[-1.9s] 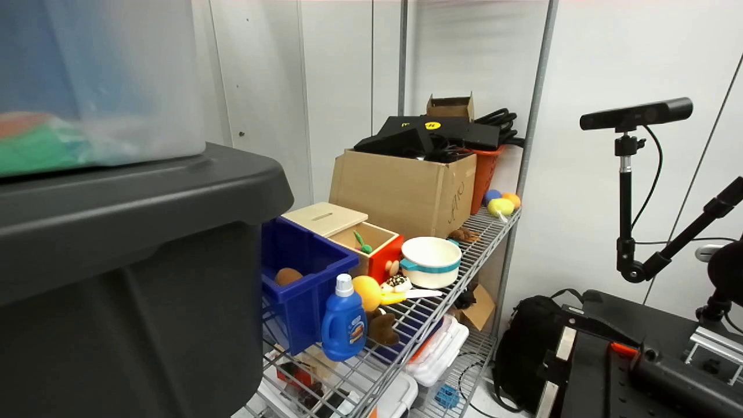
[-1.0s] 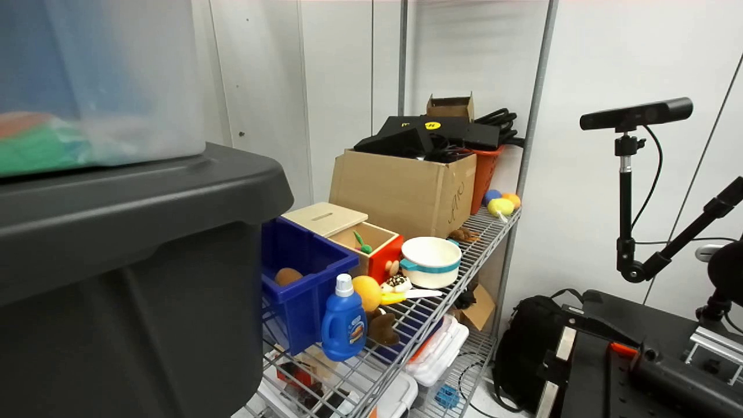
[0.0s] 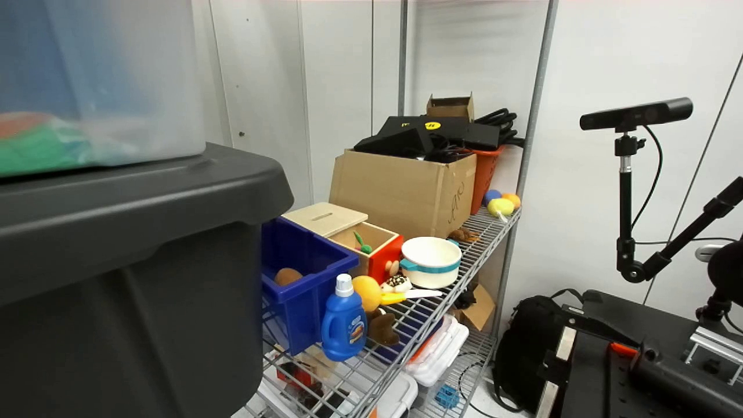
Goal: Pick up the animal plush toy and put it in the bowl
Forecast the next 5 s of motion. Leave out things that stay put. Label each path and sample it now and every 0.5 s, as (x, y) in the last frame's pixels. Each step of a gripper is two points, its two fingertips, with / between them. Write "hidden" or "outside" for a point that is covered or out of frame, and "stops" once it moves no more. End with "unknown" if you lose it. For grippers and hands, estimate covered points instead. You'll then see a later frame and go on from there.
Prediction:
gripper: outside outside outside (687, 77)/(701, 82) (608, 115)/(613, 127) (566, 139)/(567, 157) (543, 148)/(543, 168) (507, 147)/(507, 168) (476, 158)/(478, 180) (468, 176)/(472, 198) (477, 199)/(474, 221)

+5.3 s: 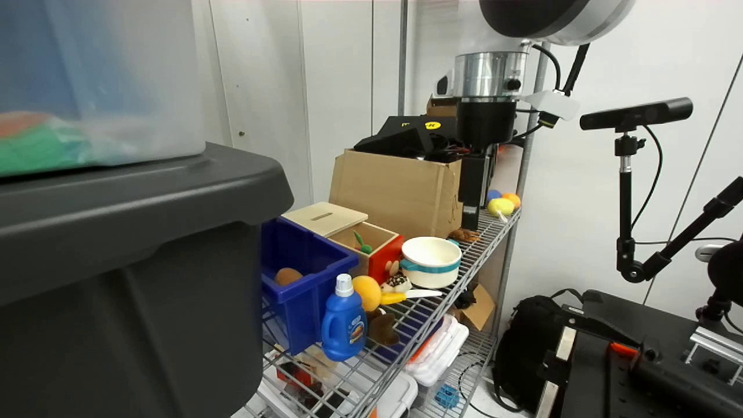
gripper: (478, 209)/(470, 229) (476, 210)/(465, 227) (476, 210)/(465, 228) (471, 216)/(458, 235) (460, 223)/(447, 243) (442, 231)/(426, 252) (426, 240)/(408, 261) (402, 257)/(383, 282) (394, 261)/(375, 286) (390, 268)/(370, 293) (388, 267)/(368, 291)

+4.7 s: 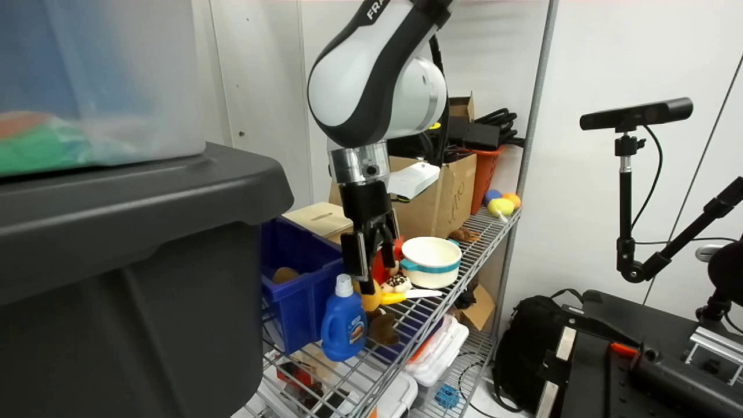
blue detergent bottle: (344, 322) (344, 322) (343, 323) (341, 328) (332, 350) (322, 390) stops
gripper: (389, 267)/(369, 292) (388, 266)/(368, 291) (388, 268)/(369, 293) (392, 284)/(373, 312) (386, 297)/(366, 328) (387, 298)/(368, 330) (390, 298)/(370, 330) (400, 295)/(381, 325) (400, 295)/(382, 325) (399, 294)/(381, 324) (400, 301)/(382, 332)

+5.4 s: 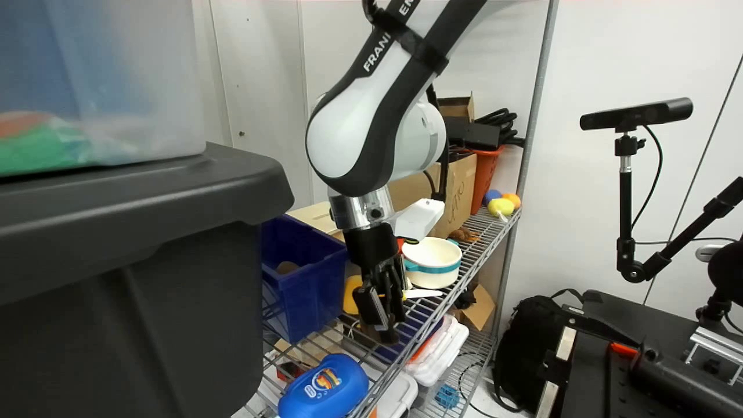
brown animal plush toy: (380, 329) (379, 328) (378, 325) (388, 315) (404, 303) (437, 275) (470, 247) (474, 231) (461, 215) (463, 204) (465, 199)
gripper: (400, 320)/(389, 340) (396, 333)/(395, 335) (395, 332)/(394, 334) (402, 326)/(401, 328) (422, 315)/(421, 317) (459, 284)/(458, 286) (490, 259)/(489, 261) (491, 243)/(490, 244) (478, 226)/(477, 228) (476, 213)/(475, 215) (482, 210)/(481, 211)

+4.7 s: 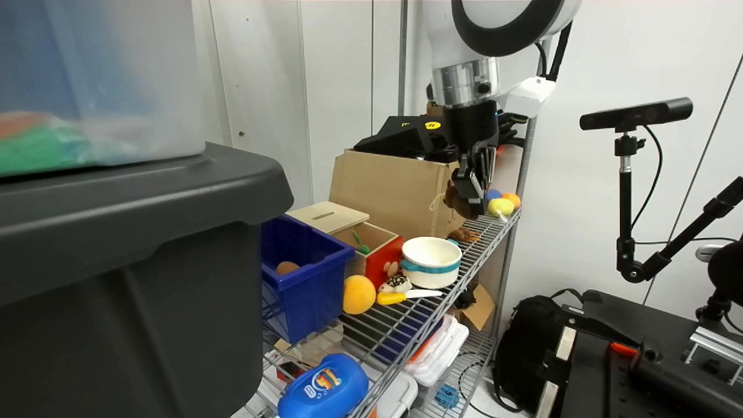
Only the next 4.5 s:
brown animal plush toy: (463, 201) (466, 198) (469, 190) (465, 184) (456, 178) (453, 181) (451, 184) (446, 185) (437, 182) (436, 226)
gripper: (479, 212)/(478, 213) (483, 209)/(482, 210) (484, 201)/(484, 203) (481, 194)/(480, 195) (473, 188)/(472, 189) (463, 190)/(462, 191) (465, 197)/(464, 198) (461, 196)/(461, 197) (452, 193)/(452, 194) (445, 188)/(442, 196)

